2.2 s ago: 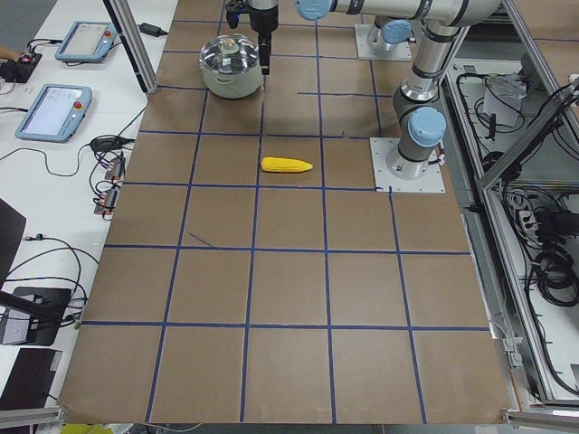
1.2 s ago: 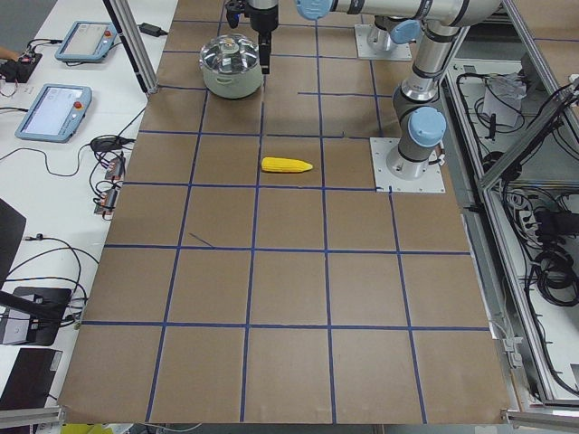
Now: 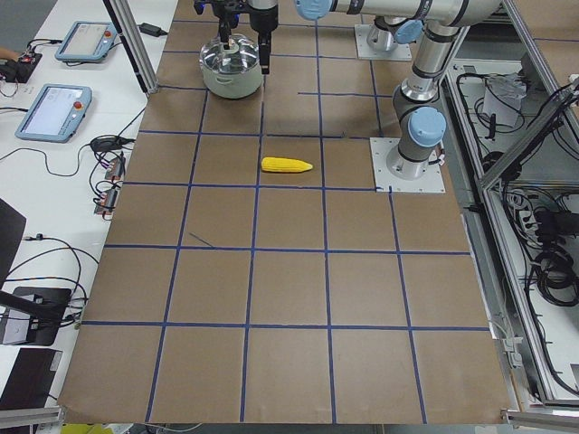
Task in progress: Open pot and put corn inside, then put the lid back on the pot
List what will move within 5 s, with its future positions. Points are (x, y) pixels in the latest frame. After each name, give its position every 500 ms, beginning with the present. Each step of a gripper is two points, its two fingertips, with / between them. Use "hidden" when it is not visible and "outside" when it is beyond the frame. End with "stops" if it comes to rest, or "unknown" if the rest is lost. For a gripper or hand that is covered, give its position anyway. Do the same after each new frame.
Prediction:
glass pot lid: (230, 53) (230, 53) (230, 52) (237, 41) (251, 22) (265, 3) (265, 0) (264, 0) (263, 0) (262, 0) hidden
yellow corn cob: (286, 165) (286, 165) (286, 165) (286, 165) (286, 165) (286, 165) (286, 165) (286, 166) (279, 158) (262, 135) (241, 93)
right gripper: (265, 74)/(265, 65) (265, 74)/(265, 65) (265, 74)/(265, 65) (265, 90)/(265, 81) (266, 118)/(264, 110) (266, 147)/(263, 138) (271, 165)/(269, 155) (274, 172)/(273, 161) (269, 165)/(268, 154) (252, 140)/(251, 130) (231, 98)/(230, 88)

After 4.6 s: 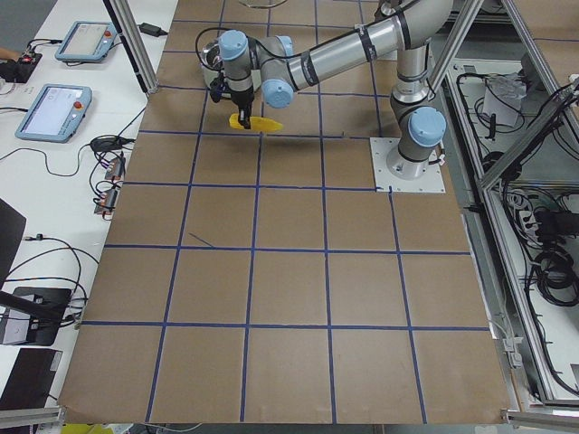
glass pot lid: (262, 0) hidden hidden hidden hidden hidden hidden (234, 32) (233, 36) (232, 42) (231, 49)
yellow corn cob: (255, 124) (237, 85) (221, 50) (229, 54) (231, 61) (233, 67) stops
left gripper: outside outside outside outside outside outside outside (233, 26)/(233, 21) (232, 31)/(232, 25) (231, 37)/(231, 32) (230, 44)/(230, 39)
right gripper: (245, 128)/(244, 118) (227, 89)/(226, 79) (211, 55)/(211, 45) (219, 59)/(219, 50) (220, 64)/(220, 55) (224, 68)/(223, 59) (240, 68)/(239, 59) (256, 69)/(256, 60) (262, 66)/(263, 57) (264, 62)/(264, 53) (265, 58)/(266, 49)

